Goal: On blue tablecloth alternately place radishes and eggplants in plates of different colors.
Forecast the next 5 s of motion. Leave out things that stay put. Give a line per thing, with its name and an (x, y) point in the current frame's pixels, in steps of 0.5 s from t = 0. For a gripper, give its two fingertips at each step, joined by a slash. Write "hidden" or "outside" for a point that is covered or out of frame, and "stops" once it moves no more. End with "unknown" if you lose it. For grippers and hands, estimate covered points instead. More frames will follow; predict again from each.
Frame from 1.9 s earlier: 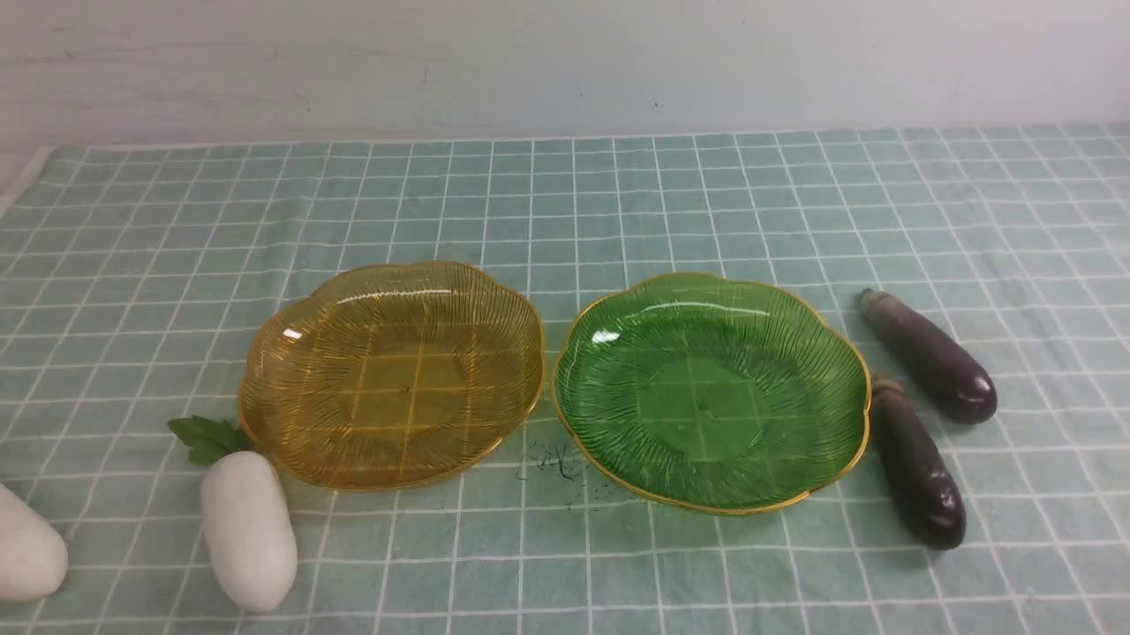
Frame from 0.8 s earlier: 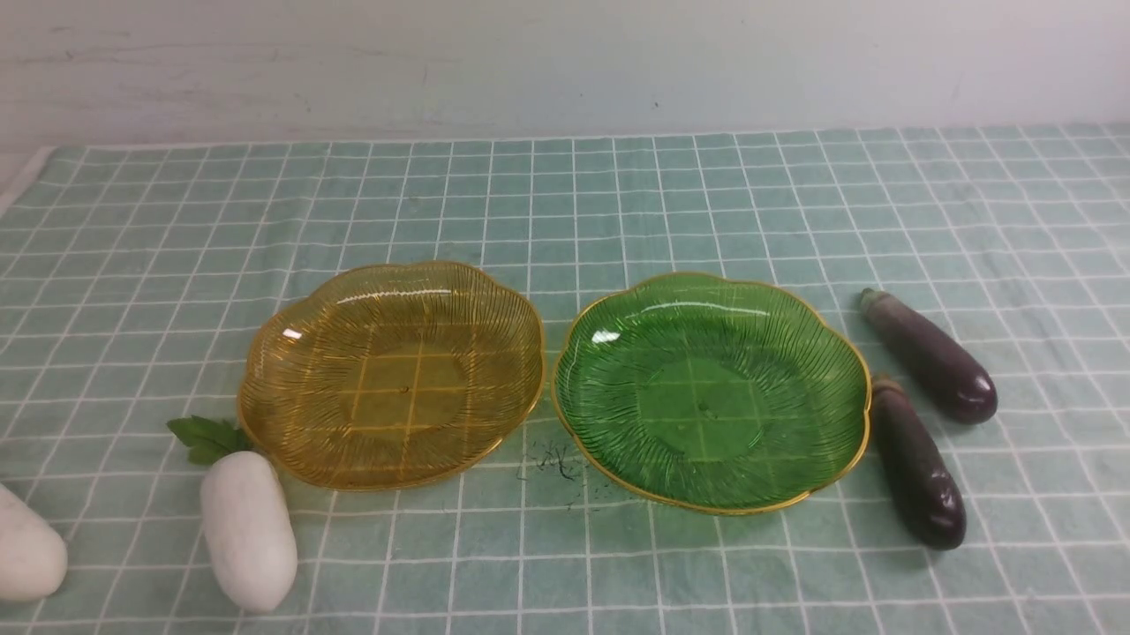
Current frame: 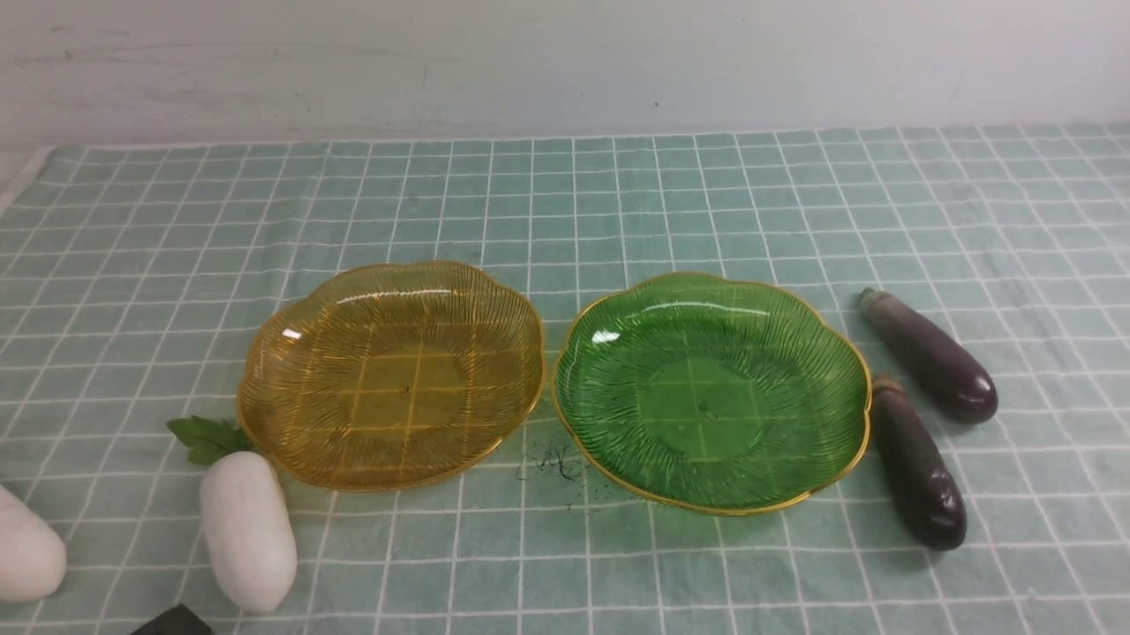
white radish with green leaves: (244, 520) (244, 520) (244, 520) (237, 457) (226, 351) (279, 313) (429, 376) (433, 389) stops
robot's left gripper: (194, 633)/(194, 633) outside (168, 556)/(226, 545) (197, 590)/(281, 573) (78, 588)/(154, 586) (353, 365)/(404, 352) (390, 411)/(458, 396) (232, 279)/(238, 279) outside outside outside/(49, 533)
robot's right gripper: outside outside outside outside outside (1123, 611)/(1123, 611) (1122, 611)/(1122, 611) (1122, 611)/(1122, 611) (1122, 611)/(1122, 611) (1108, 618)/(1108, 618) (1106, 611)/(1106, 611)

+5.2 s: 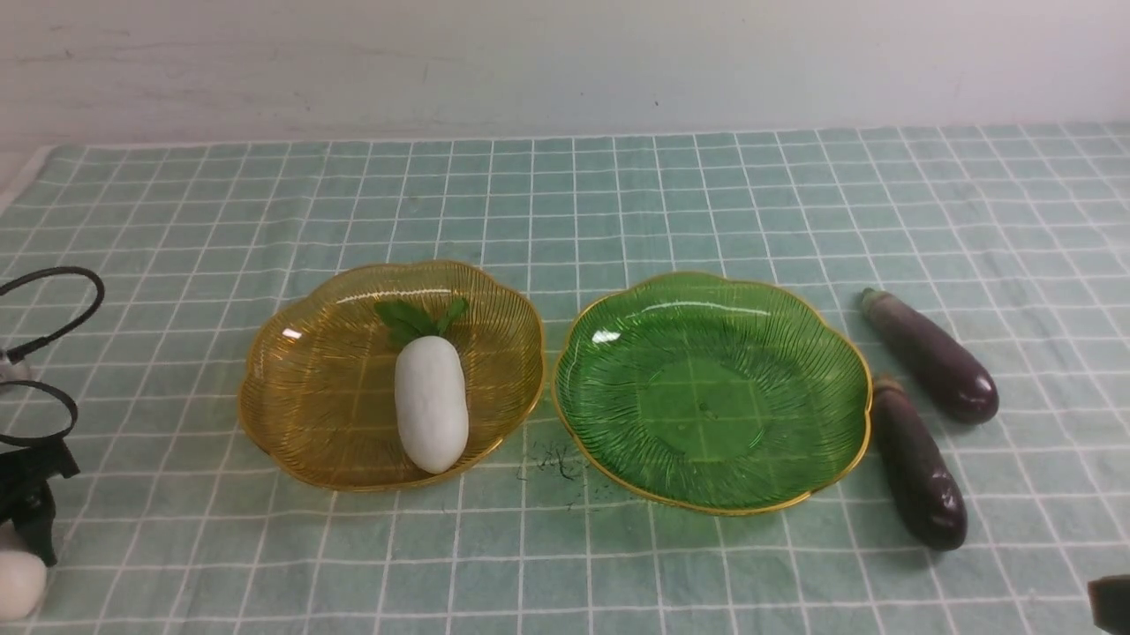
white radish with green leaves: (0, 556) (216, 401) (355, 347) (358, 364) stops
dark purple eggplant: (918, 467) (918, 467) (918, 467) (918, 467) (918, 467) (918, 467) (922, 464) (933, 394) (760, 330) (687, 401) (696, 411)
robot's left gripper: outside/(32, 555) (169, 436)/(240, 423) (331, 379)/(395, 381) (330, 344)/(376, 349) (299, 331)/(299, 331) (199, 530)/(199, 530) (205, 536)/(205, 536) (205, 537)/(205, 537) (227, 544)/(227, 544) (255, 547)/(255, 547) (257, 547)/(257, 547)
robot's right gripper: (1106, 604)/(1106, 604) (1110, 541)/(1110, 541) (1095, 553)/(1095, 553) (1097, 587)/(1097, 587) (1014, 575)/(1020, 574) (955, 500)/(994, 494) (908, 514)/(968, 507) (977, 408)/(1039, 397) (740, 407)/(789, 392) (742, 399)/(817, 367) (951, 364)/(1036, 344)

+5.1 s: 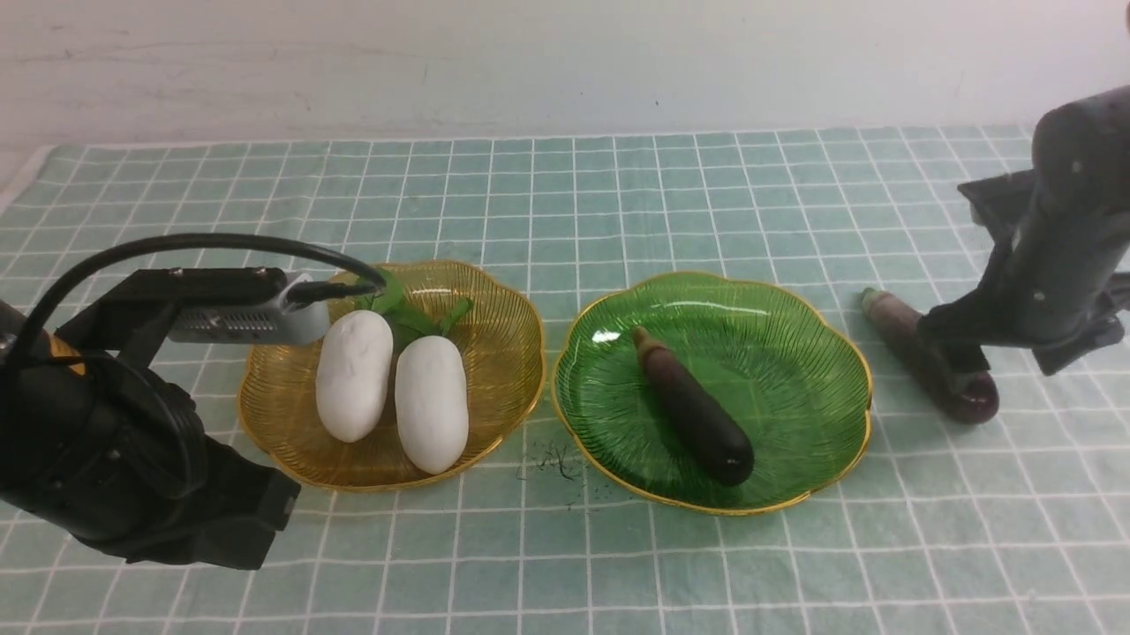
dark purple eggplant: (697, 413) (682, 415) (669, 422) (667, 420) (656, 420) stops
dark purple eggplant: (932, 358) (910, 333) (881, 302) (742, 388) (723, 411) (727, 411) stops
robot's left gripper: (257, 547)/(257, 547) (258, 547)/(258, 547) (258, 547)/(258, 547) (259, 544)/(259, 544) (259, 544)/(259, 544) (258, 546)/(258, 546) (259, 543)/(259, 543) (258, 546)/(258, 546) (260, 542)/(260, 542) (263, 475)/(263, 475) (160, 258)/(160, 258)
robot's right gripper: (956, 382)/(1038, 364) (959, 416)/(1007, 405) (880, 381)/(932, 379) (760, 445)/(816, 435) (785, 420)/(841, 407) (1088, 462)/(1089, 462) outside outside outside outside outside

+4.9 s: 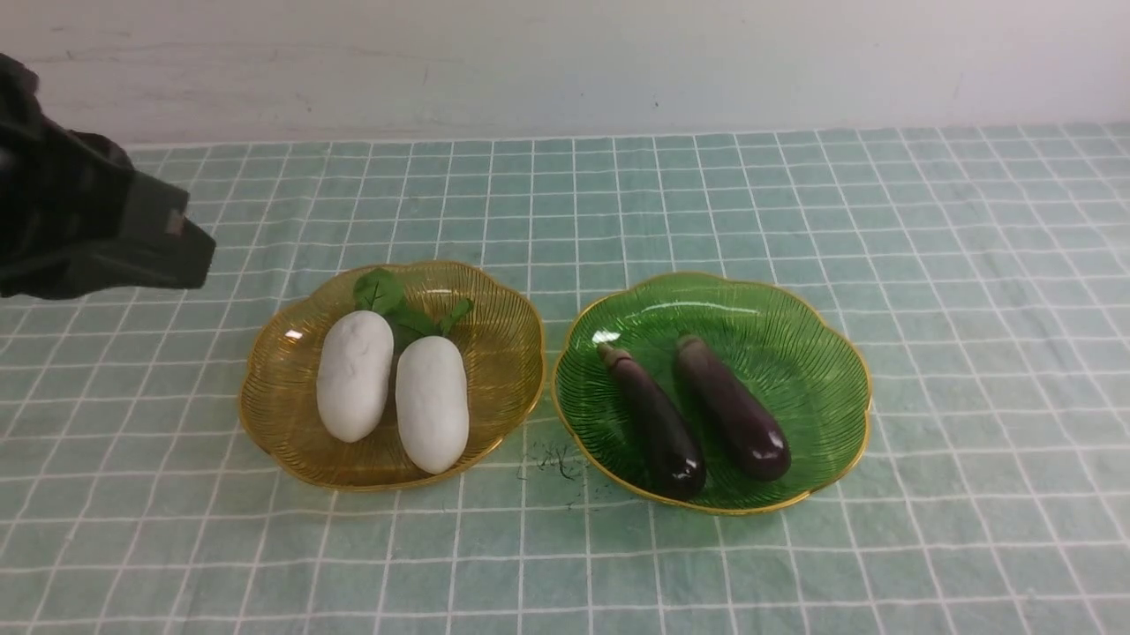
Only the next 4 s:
robot's left gripper: (204, 264)/(204, 264) outside outside (33, 467)/(33, 467) (74, 599)/(74, 599) outside stops

